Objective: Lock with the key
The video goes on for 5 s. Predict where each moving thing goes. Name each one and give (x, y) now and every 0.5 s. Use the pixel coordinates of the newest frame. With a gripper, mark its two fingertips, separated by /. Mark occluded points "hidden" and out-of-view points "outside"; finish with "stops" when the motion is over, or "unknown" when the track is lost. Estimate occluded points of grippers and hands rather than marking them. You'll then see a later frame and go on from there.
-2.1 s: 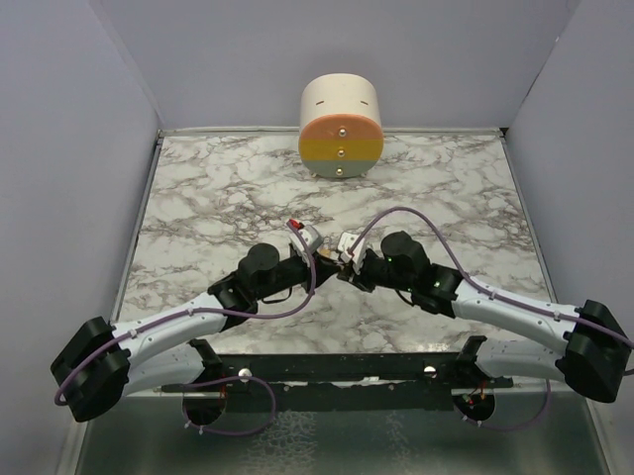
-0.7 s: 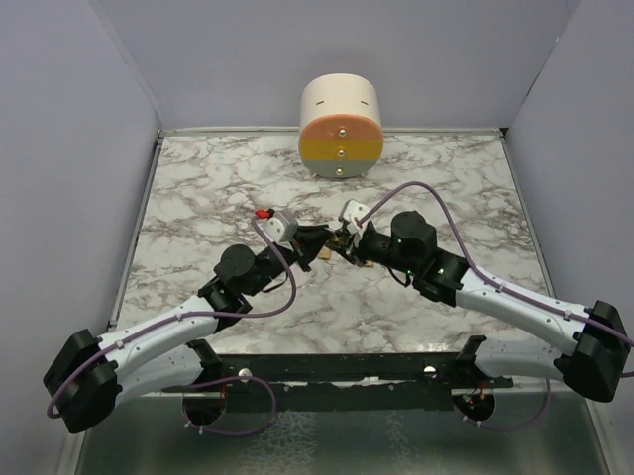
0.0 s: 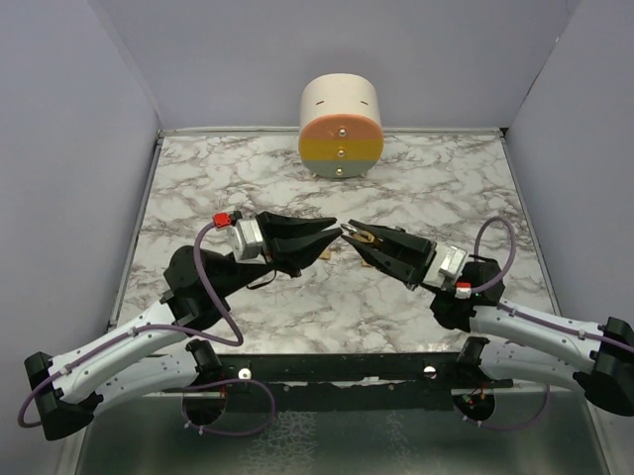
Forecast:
robot's left gripper: (339, 220)/(343, 228) (326, 207)/(343, 236) (319, 193)/(342, 236) (339, 212)/(351, 247) (346, 218)/(353, 241) (354, 227)/(357, 237) (356, 236)/(357, 237) (354, 223)/(354, 224) (352, 224)/(352, 226) (351, 233)/(351, 234) (352, 232)/(353, 234)
robot's right gripper: (346, 232)/(351, 222) (357, 230)/(363, 220) (348, 240)/(352, 231) (352, 240)/(356, 231) (349, 242)/(353, 233) (348, 243)/(352, 234) (348, 243)/(352, 234) (341, 255)/(361, 213) (354, 254)/(372, 216) (348, 245)/(357, 226) (346, 244)/(349, 237)

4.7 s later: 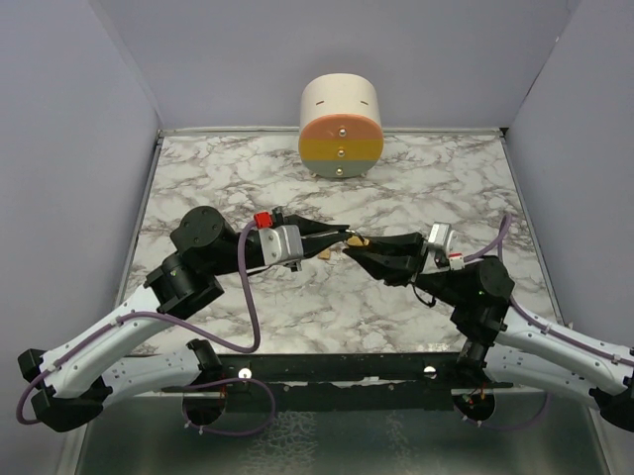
large brass padlock: (357, 239) (357, 239) (358, 239) (357, 236) (356, 229) (353, 226) (352, 228) (352, 229) (351, 227) (345, 218) (339, 211)
robot's left gripper: (352, 233)/(353, 234) (353, 232)/(353, 234) (355, 231)/(355, 233) (356, 229)/(356, 230) (357, 223)/(358, 225) (355, 218)/(355, 220) (354, 219)/(355, 221) (356, 223)/(356, 224) (355, 224)/(356, 225) (350, 215)/(350, 217) (345, 210)/(345, 212)
robot's right gripper: (347, 242)/(350, 235) (347, 245)/(350, 238) (347, 247)/(349, 239) (345, 245)/(348, 236) (345, 240)/(348, 231) (341, 233)/(344, 224) (340, 240)/(342, 231) (341, 242)/(343, 233) (340, 237)/(342, 228) (333, 228)/(336, 218) (324, 220)/(326, 210)

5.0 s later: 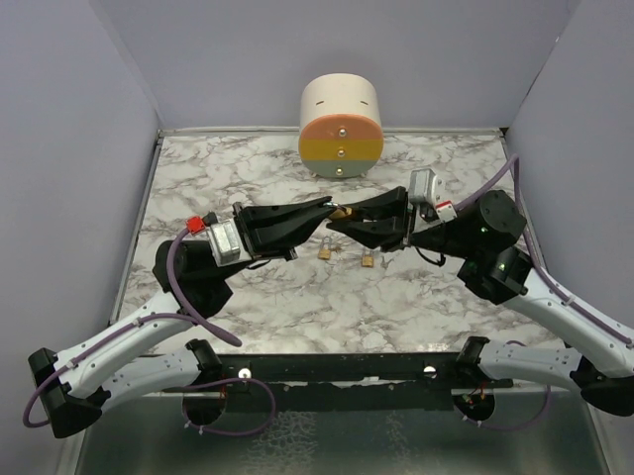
large brass padlock: (339, 211) (350, 204) (360, 216) (356, 229) (349, 233) (337, 228) (323, 225) (319, 222) (340, 231) (356, 237) (361, 236)
robot's left gripper: (345, 211)/(345, 212) (352, 199)/(353, 200) (363, 217)/(363, 218) (360, 237)/(361, 238) (346, 223)/(347, 224) (328, 226)/(329, 226) (315, 219)/(316, 220) (305, 214)/(305, 215) (335, 229)/(335, 230) (351, 230)/(352, 231) (355, 228)/(356, 229)
robot's right gripper: (324, 220)/(326, 210) (338, 211)/(341, 202) (360, 227)/(363, 220) (359, 245)/(362, 238) (328, 241)/(339, 220) (342, 239)/(358, 216) (349, 241)/(361, 225) (363, 211)/(369, 202) (368, 240)/(369, 225) (366, 250)/(366, 235) (362, 248)/(362, 242)

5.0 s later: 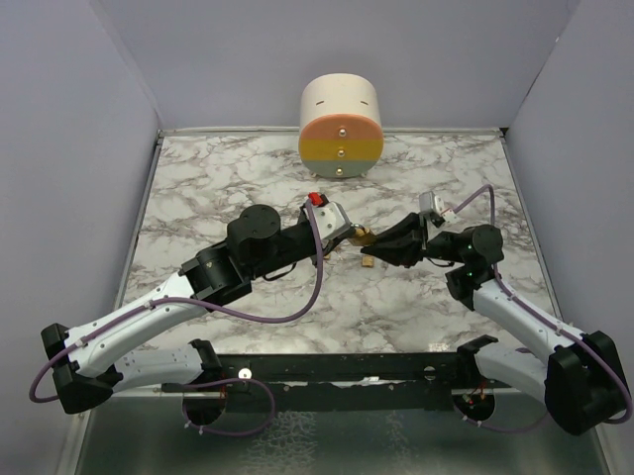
large brass padlock: (361, 236) (361, 235) (346, 209) (300, 214) (286, 237) (285, 251) (282, 246) (278, 238) stops
small silver key: hidden hidden (353, 253) (356, 236) (339, 236) (319, 241) (307, 242) (301, 240) (298, 245) (297, 253) (297, 254)
robot's left gripper: (355, 228)/(356, 229) (355, 228)/(356, 229) (340, 205)/(341, 206) (278, 201)/(279, 201) (280, 229)/(281, 229) (279, 241)/(280, 242) (277, 234)/(278, 235) (261, 223)/(283, 233) (234, 208)/(263, 217) (223, 189)/(256, 197) (224, 188)/(257, 196)
robot's right gripper: (362, 248)/(362, 242) (362, 245)/(362, 242) (353, 257)/(353, 255) (355, 241)/(356, 240) (333, 243)/(334, 241) (314, 246)/(315, 244) (307, 247)/(308, 246) (304, 246)/(305, 245) (297, 240)/(298, 239) (295, 244)/(298, 241) (306, 220)/(309, 217)

